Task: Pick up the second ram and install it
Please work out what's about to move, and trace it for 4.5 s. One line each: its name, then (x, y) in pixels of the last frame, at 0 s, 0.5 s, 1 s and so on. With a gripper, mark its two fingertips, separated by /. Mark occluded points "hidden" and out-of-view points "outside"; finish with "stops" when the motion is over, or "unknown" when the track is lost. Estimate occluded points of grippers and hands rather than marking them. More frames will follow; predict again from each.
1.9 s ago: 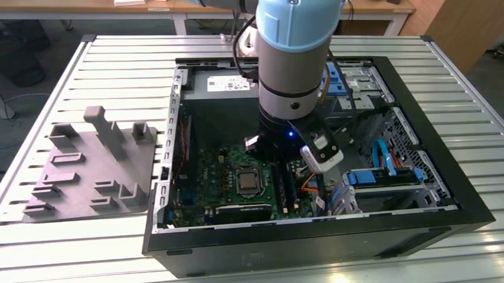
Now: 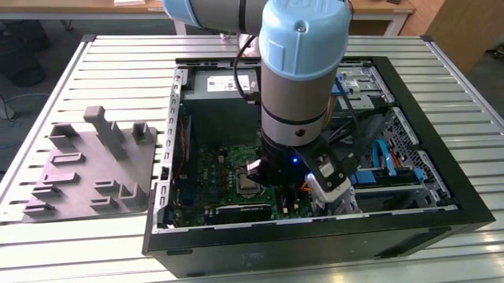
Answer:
gripper: (286, 193)/(285, 193) (285, 196)/(285, 196) (286, 197)/(285, 197) (286, 196)/(286, 196) (287, 191)/(287, 191) (287, 186)/(287, 186) (286, 176)/(286, 176) (285, 167)/(285, 167) (284, 162)/(284, 162) (284, 161)/(284, 161)

